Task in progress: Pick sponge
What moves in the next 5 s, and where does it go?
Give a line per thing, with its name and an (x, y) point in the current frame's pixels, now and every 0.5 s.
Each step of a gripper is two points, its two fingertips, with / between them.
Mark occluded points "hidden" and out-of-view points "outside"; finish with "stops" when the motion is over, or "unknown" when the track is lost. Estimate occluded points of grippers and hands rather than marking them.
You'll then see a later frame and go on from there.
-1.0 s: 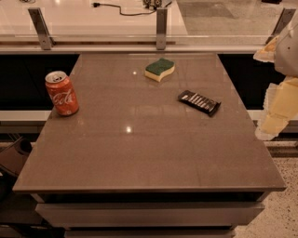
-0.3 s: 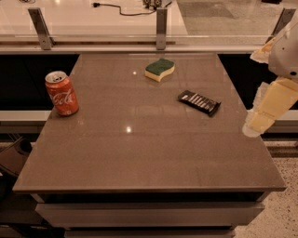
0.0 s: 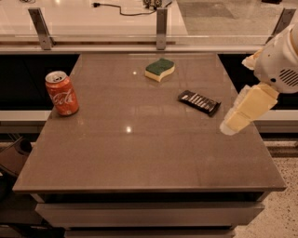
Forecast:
robot gripper with yellow fingers: (226, 130)/(245, 62) (197, 125)/(232, 69) (181, 112)/(219, 68) (173, 97)/(205, 64) (166, 82)/(195, 56) (160, 81)/(188, 56) (151, 77)/(179, 55) (144, 74)/(171, 55) (139, 73)/(166, 57) (139, 75)/(167, 61) (142, 79)/(170, 66)

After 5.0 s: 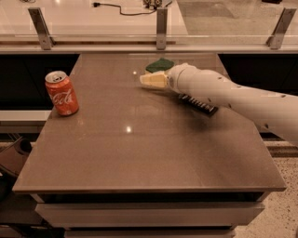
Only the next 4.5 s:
green and yellow sponge: (160, 70) (160, 70) (160, 70) (152, 70) (149, 70) (148, 70) (150, 67) (154, 62) (162, 53) (169, 44)
robot gripper with yellow fingers: (142, 79)/(170, 66) (138, 80)/(168, 67) (134, 81)/(165, 67) (138, 78)/(161, 69) (139, 77)/(159, 70) (139, 77)/(158, 70) (141, 75)/(159, 67) (145, 69)/(163, 62) (153, 62)/(170, 53) (160, 53)/(177, 44)

